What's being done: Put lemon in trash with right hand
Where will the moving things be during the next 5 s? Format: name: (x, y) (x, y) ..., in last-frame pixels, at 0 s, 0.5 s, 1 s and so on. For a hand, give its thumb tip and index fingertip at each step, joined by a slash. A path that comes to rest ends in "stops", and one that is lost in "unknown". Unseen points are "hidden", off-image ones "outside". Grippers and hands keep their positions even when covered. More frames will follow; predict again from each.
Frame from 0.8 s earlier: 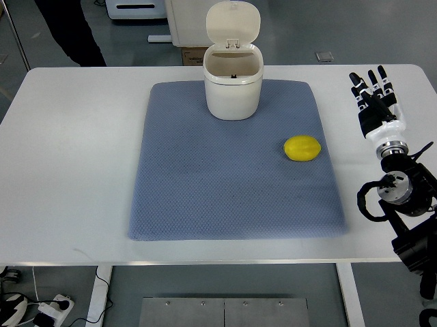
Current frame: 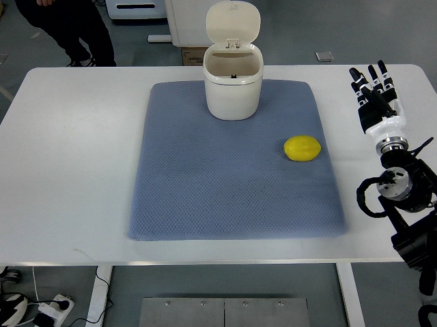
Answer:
yellow lemon: (302, 148) (302, 148) (302, 148) (302, 148) (302, 148) (302, 148) (302, 148) (302, 148) (302, 148) (302, 148) (303, 131)
black and white robot hand: (352, 69)/(380, 61) (348, 71)/(376, 61) (343, 73)/(371, 61) (336, 81)/(363, 64) (323, 108)/(347, 80) (325, 111)/(348, 83) (320, 126)/(340, 89) (305, 142)/(319, 94) (298, 155)/(307, 104) (298, 163)/(304, 115) (299, 145)/(303, 104)

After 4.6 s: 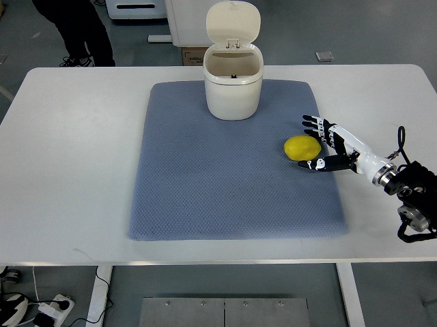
yellow lemon: (302, 148) (303, 127) (303, 105) (303, 84) (282, 54) (266, 43) (250, 49) hidden hidden hidden hidden
black and white robot hand: (299, 163)/(304, 117) (299, 140)/(303, 100) (299, 116)/(302, 84) (299, 92)/(300, 67) (278, 63)/(278, 37) (260, 53)/(260, 26) (243, 58)/(243, 32) (241, 65)/(242, 33) (247, 70)/(249, 27) (253, 76)/(257, 21) (277, 66)/(293, 15)

